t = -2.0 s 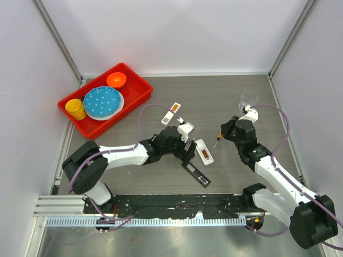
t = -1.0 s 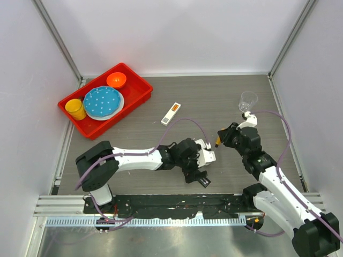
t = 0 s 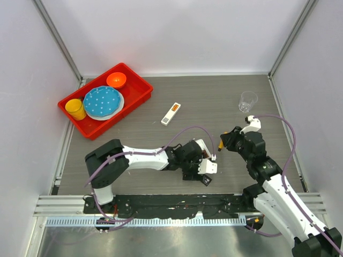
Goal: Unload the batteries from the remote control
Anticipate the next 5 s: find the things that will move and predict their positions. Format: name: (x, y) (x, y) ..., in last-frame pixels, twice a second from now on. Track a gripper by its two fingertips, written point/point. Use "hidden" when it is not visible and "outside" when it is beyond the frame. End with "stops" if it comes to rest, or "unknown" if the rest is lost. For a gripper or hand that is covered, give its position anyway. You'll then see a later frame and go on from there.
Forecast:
black remote control: (197, 173) (200, 166) (200, 158) (199, 159) (198, 160) (198, 162) (198, 165) stops
wide white remote control: (205, 152) hidden hidden (204, 145) stops
small dark battery: (205, 179) hidden hidden (208, 157) (208, 157) (207, 157) hidden hidden (206, 160) stops
small dark battery: (204, 181) hidden hidden (208, 160) (208, 159) (208, 160) hidden hidden (207, 162) stops
robot's left gripper: (197, 165)/(196, 179) (201, 166)/(201, 171) (202, 155)/(203, 159) (190, 155)/(194, 166) (190, 157)/(193, 165) (190, 162)/(193, 169) (187, 161)/(192, 173) (186, 142)/(195, 158) (168, 124)/(183, 133) (167, 149)/(180, 157) (183, 161)/(193, 176)

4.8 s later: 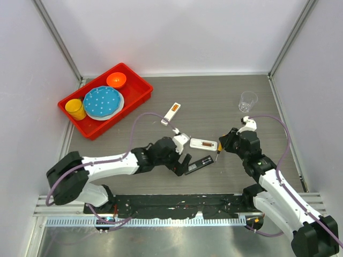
orange-handled screwdriver: (220, 147) (220, 147) (219, 146) (219, 146) (219, 146) (219, 146) (218, 146) (216, 145) (215, 144) (212, 143) (207, 142)
small dark battery: (206, 160) hidden hidden hidden (208, 160) (208, 160) (208, 160) (208, 159) (208, 159) (191, 163) (127, 182)
robot's left gripper: (175, 156)/(188, 168) (185, 164)/(192, 178) (187, 165)/(191, 176) (187, 165)/(191, 172) (189, 164)/(192, 171) stops
robot's right gripper: (221, 139)/(224, 139) (220, 138)/(223, 139) (219, 137)/(222, 137) (217, 134)/(220, 134) (219, 138)/(222, 138) (220, 138)/(223, 138) (219, 138)/(222, 139) (215, 137)/(218, 138) (212, 134)/(215, 135) (211, 134)/(214, 135) (205, 136)/(207, 137)

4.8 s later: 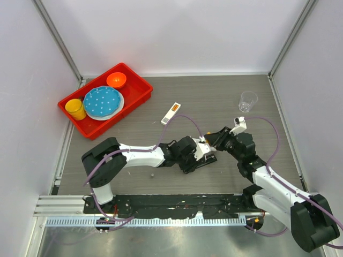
orange-handled screwdriver: (207, 142) (207, 142) (207, 142) (207, 142) (210, 144) (213, 146) (219, 144) (220, 145) (220, 147) (216, 139) (207, 140)
black remote control: (201, 163) (201, 163) (201, 163) (201, 163) (203, 162) (203, 162) (204, 162) (207, 167) stops
small dark battery: (152, 175) (95, 191) (69, 200) (65, 202) stops
small dark battery: (211, 160) (211, 160) (211, 160) (211, 160) (213, 159) (213, 160) (212, 157) hidden hidden (198, 158) (198, 158)
robot's left gripper: (191, 164)/(194, 170) (191, 164)/(194, 170) (191, 164)/(194, 170) (191, 164)/(194, 170) (193, 163)/(196, 169) (192, 162)/(197, 171) (193, 165)/(199, 174) (204, 176)/(211, 184) (201, 173)/(207, 181) (192, 164)/(196, 166) (191, 164)/(193, 165)
robot's right gripper: (205, 136)/(208, 136) (205, 136)/(207, 137) (205, 136)/(208, 136) (206, 136)/(208, 136) (208, 137)/(210, 138) (212, 137)/(215, 138) (218, 135)/(221, 136) (219, 136)/(222, 137) (220, 136)/(223, 137) (217, 130)/(220, 131) (207, 130)/(210, 131)

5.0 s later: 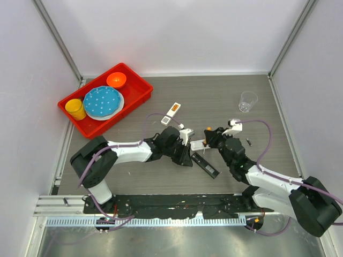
orange-handled screwdriver: (206, 140) (204, 141) (201, 142) (199, 144) (199, 145) (201, 145) (205, 143) (207, 141) (208, 142) (200, 141) (193, 141)
robot's left gripper: (191, 164)/(192, 164) (188, 165)/(188, 165) (191, 166)/(191, 166) (193, 162)/(193, 162) (194, 160)/(194, 160) (195, 159)/(195, 159) (192, 162)/(194, 162) (199, 149)/(207, 153) (207, 153)/(207, 153) (197, 150)/(197, 150) (190, 153)/(190, 153)
robot's right gripper: (206, 131)/(209, 131) (198, 134)/(202, 134) (200, 133)/(203, 134) (197, 135)/(200, 135) (199, 135)/(202, 136) (199, 135)/(202, 136) (204, 134)/(207, 135) (206, 131)/(209, 131) (208, 132)/(210, 133) (199, 131)/(213, 134) (194, 135)/(201, 135)

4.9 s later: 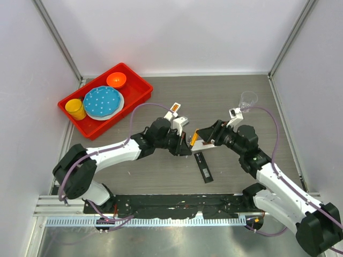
orange-handled screwdriver: (193, 141) (192, 142) (194, 142) (202, 143) (211, 145) (209, 145) (207, 146) (205, 147) (204, 148) (203, 149) (204, 146)
small dark battery: (200, 158) (200, 158) (200, 158) (200, 158) (200, 158) (200, 159) (200, 159) (200, 159) (200, 164) (200, 169) (200, 169)
robot's left gripper: (191, 153)/(191, 153) (190, 155)/(190, 155) (188, 153)/(194, 158) (187, 155)/(193, 158) (191, 160)/(191, 160) (193, 161)/(193, 161) (195, 162)/(195, 162) (196, 162)/(196, 162) (196, 162)/(196, 163) (194, 161)/(195, 161) (176, 141)/(186, 145)
robot's right gripper: (197, 131)/(205, 132) (192, 137)/(194, 137) (193, 136)/(195, 136) (210, 133)/(212, 133) (212, 140)/(215, 140) (212, 138)/(215, 139) (207, 141)/(210, 141) (206, 140)/(208, 141) (203, 144)/(205, 145) (204, 143)/(207, 144) (205, 140)/(207, 141)

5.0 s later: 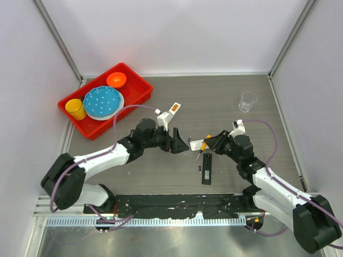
slim white remote control: (171, 114) (171, 114) (171, 114) (171, 114) (171, 123) (172, 135) (176, 149) (181, 162) hidden hidden hidden
robot's left gripper: (178, 143)/(188, 147) (149, 134)/(166, 138) (151, 132)/(168, 137) (160, 125)/(174, 130) (166, 119)/(175, 122) (167, 131)/(172, 133) (172, 158)/(177, 159) (175, 169)/(180, 172) (175, 172)/(180, 176) (173, 169)/(182, 179) (170, 164)/(177, 171)

